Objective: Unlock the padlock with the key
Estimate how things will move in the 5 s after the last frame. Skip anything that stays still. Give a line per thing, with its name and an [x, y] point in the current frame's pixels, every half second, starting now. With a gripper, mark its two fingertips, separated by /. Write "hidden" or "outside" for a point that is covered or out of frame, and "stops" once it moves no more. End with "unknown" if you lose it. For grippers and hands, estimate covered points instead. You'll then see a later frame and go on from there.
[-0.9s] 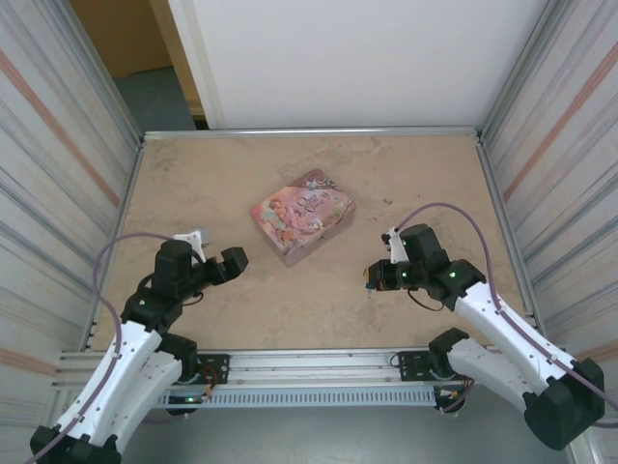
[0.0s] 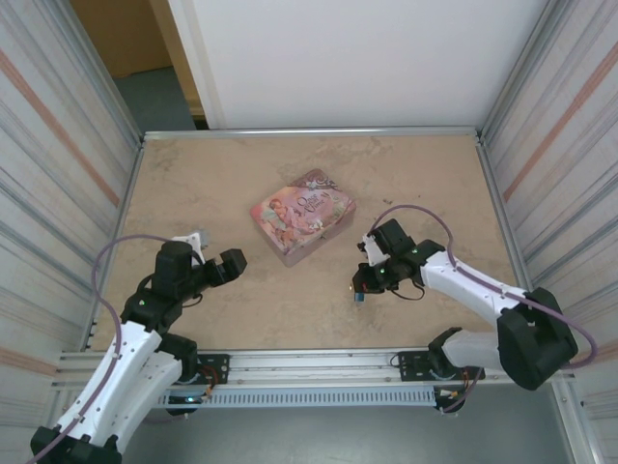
small blue padlock with key: [359, 297] [351, 299] stops
robot's left gripper: [217, 266]/[243, 257] [217, 266]/[243, 258] [217, 269]/[243, 260] [216, 270]/[243, 261] [212, 266]/[240, 256] [195, 255]/[225, 244] [169, 252]/[204, 239] [150, 248]/[188, 236] [152, 250]/[189, 238] [152, 246]/[188, 234] [160, 243]/[195, 234]
robot's right gripper: [354, 288]/[354, 288] [347, 290]/[347, 290] [343, 289]/[348, 289] [345, 283]/[356, 282] [360, 261]/[378, 260] [386, 247]/[417, 249] [413, 238]/[447, 245] [429, 243]/[463, 251] [418, 237]/[450, 243] [408, 220]/[438, 221] [408, 216]/[438, 217]

